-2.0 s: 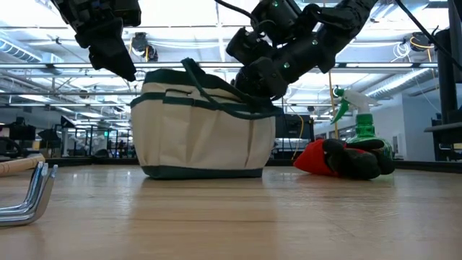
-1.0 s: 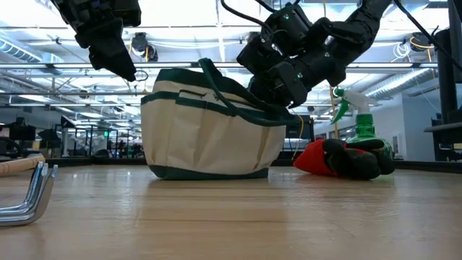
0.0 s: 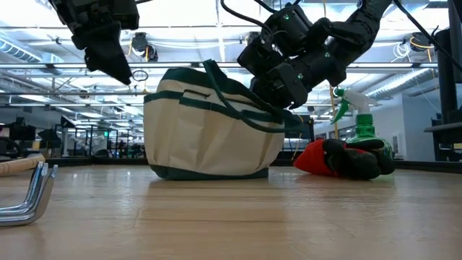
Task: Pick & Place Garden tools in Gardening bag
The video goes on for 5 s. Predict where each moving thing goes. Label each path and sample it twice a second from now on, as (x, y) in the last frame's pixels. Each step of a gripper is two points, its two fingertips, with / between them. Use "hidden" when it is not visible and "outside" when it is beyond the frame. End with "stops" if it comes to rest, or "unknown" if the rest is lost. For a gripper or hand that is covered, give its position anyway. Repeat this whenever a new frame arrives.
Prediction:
beige and green gardening bag: (214, 124) (210, 124) (206, 124) stops
robot's left gripper: (131, 83)/(131, 76) (101, 101)/(104, 95) (69, 123)/(75, 118) (47, 136)/(54, 133) (25, 151)/(35, 151) (28, 151)/(39, 150) (23, 151)/(34, 150) (3, 157)/(16, 156) outside outside outside
robot's right gripper: (226, 131)/(223, 132) (215, 114)/(213, 115) (208, 97)/(205, 99) (202, 83)/(201, 85) (200, 72)/(198, 75) stops

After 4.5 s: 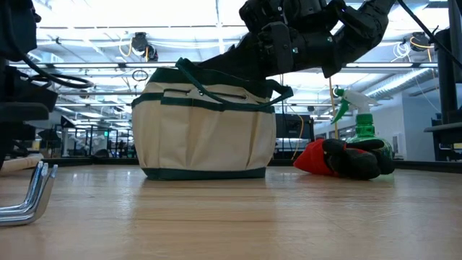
wooden-handled trowel: (7, 168) (13, 167) (20, 167) (28, 165) (44, 159) (62, 143) (78, 128) (92, 118) (109, 102) (124, 84) (139, 65)
robot's left gripper: outside outside outside (14, 169)/(18, 170) (44, 162)/(47, 163) (75, 141)/(78, 141) (90, 127)/(93, 126) (106, 117)/(108, 116) (117, 106)/(119, 105) (128, 84)/(130, 82) (145, 65)/(147, 62)
robot's right gripper: (199, 69)/(197, 72) (199, 69)/(197, 72) (199, 69)/(197, 72) (199, 69)/(197, 72) (199, 69)/(197, 72) (199, 69)/(197, 72) (199, 69)/(197, 72) (198, 66)/(198, 74) (197, 55)/(196, 64) (197, 53)/(196, 62) (209, 55)/(208, 65)

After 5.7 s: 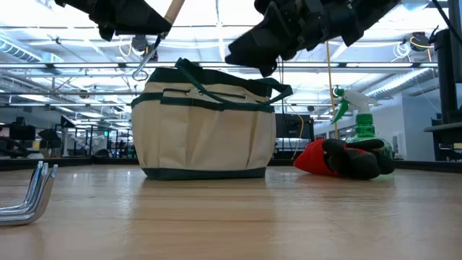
wooden-handled trowel: (160, 35) (167, 30) (178, 37) (189, 53) hidden hidden hidden hidden hidden hidden hidden
robot's left gripper: (169, 30)/(171, 27) (175, 18)/(177, 15) (187, 30)/(189, 27) (198, 50)/(200, 47) (190, 76)/(192, 73) (190, 111)/(190, 110) (191, 117)/(192, 115) (194, 118)/(195, 117) (196, 121)/(197, 119) (196, 120)/(197, 119) (201, 114)/(202, 112)
robot's right gripper: (230, 50)/(227, 60) (235, 57)/(232, 67) (253, 38)/(249, 49) (261, 33)/(257, 45) (265, 40)/(260, 51) stops

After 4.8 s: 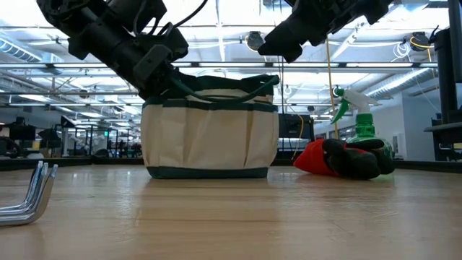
robot's left gripper: (201, 115)/(202, 113) (201, 114)/(202, 112) (209, 103)/(211, 100) (212, 94)/(214, 90) (208, 59)/(209, 50) (203, 47)/(202, 34) (193, 43)/(189, 26) (174, 39)/(167, 13) (148, 27)/outside (115, 41)/(101, 1) (87, 29)/outside

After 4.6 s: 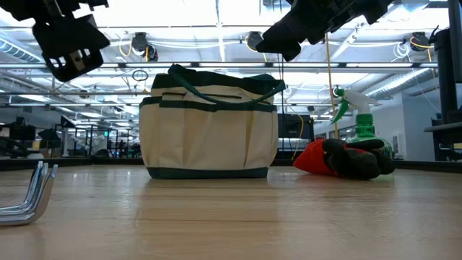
robot's left gripper: (108, 38)/outside (82, 27)/outside (39, 39)/outside outside outside outside outside outside outside outside outside

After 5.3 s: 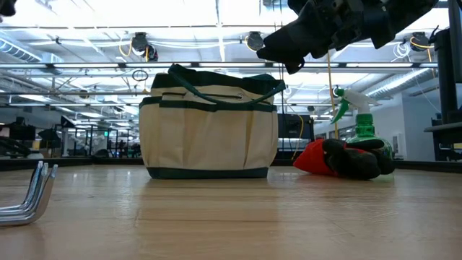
wooden-handled hand rake: (11, 205) (11, 205) (8, 208) (7, 208) (5, 210) (4, 205) (23, 179) (51, 139) (110, 53) (167, 52) (191, 49)
robot's left gripper: outside outside outside outside outside outside outside (28, 157)/(6, 156) (111, 68)/(101, 60) (158, 64)/(154, 60) (182, 62)/(180, 59)
robot's right gripper: (264, 42)/(258, 53) (264, 42)/(258, 53) (264, 42)/(258, 53) (264, 42)/(258, 53) (264, 42)/(259, 54) (264, 42)/(259, 54) (264, 42)/(259, 54) (264, 42)/(259, 54) (264, 42)/(259, 54) (264, 44)/(259, 56) (271, 60)/(266, 70)

